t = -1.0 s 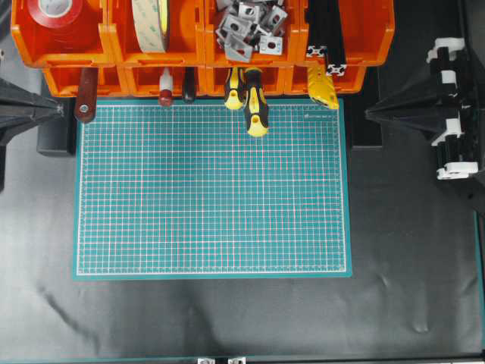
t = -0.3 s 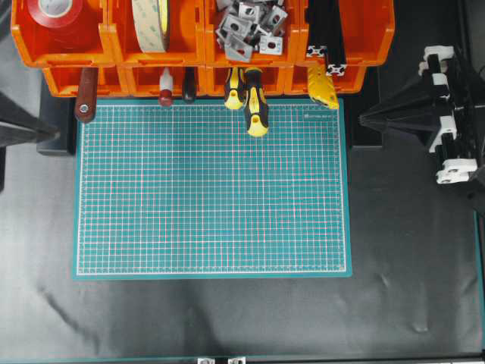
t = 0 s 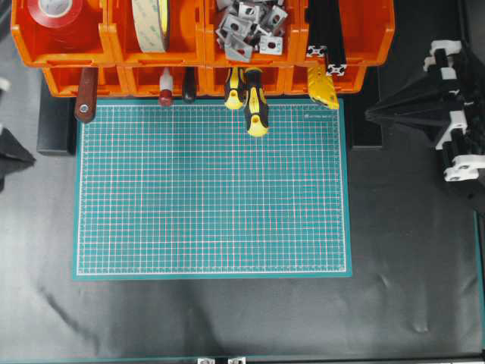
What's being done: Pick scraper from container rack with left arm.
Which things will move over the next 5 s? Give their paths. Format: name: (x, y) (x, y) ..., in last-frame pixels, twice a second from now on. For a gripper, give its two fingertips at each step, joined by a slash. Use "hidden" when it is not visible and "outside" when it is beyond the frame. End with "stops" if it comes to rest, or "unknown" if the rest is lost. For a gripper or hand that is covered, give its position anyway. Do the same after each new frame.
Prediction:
scraper with wooden handle: (89, 64) (89, 64) (89, 64) (89, 64) (89, 64) (92, 66) (100, 101) (108, 143) (130, 176) (203, 174) (241, 171)
robot's left gripper: (39, 159)/(37, 165) (56, 118)/(57, 124) (77, 119)/(79, 133) (89, 90)/(96, 147) (87, 76)/(96, 130) (96, 96)/(100, 124) (84, 116)/(88, 137) (60, 141)/(64, 162) (111, 200)/(108, 220) (204, 213)/(197, 227) (243, 194)/(236, 207)
robot's right gripper: (375, 117)/(374, 109) (383, 116)/(382, 108) (388, 115)/(387, 108) (389, 116)/(388, 109) (389, 116)/(388, 109) (390, 116)/(388, 109) (390, 116)/(389, 109) (394, 115)/(393, 108) (401, 113)/(400, 106) (405, 113)/(403, 106) (406, 115)/(404, 107)

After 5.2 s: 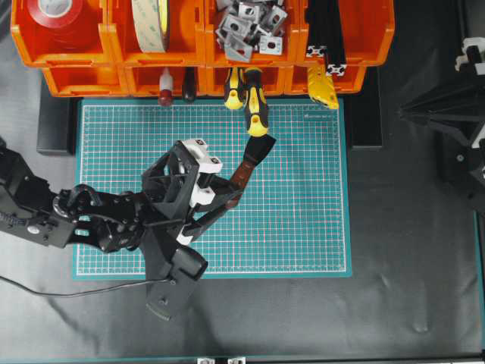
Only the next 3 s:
scraper with wooden handle: (246, 170) (231, 180) (217, 182) (205, 180) (199, 186) stops
robot's left gripper: (244, 192)/(236, 206) (228, 175)/(210, 226) (181, 175)/(185, 231) (171, 157)/(184, 211) (149, 153)/(159, 210) (73, 113)/(71, 178) (24, 79)/(21, 146)
robot's right gripper: (407, 114)/(405, 107) (408, 116)/(407, 109) (407, 118)/(406, 111) (403, 120)/(402, 113) (404, 120)/(402, 113) (414, 117)/(412, 109) (422, 112)/(420, 105)

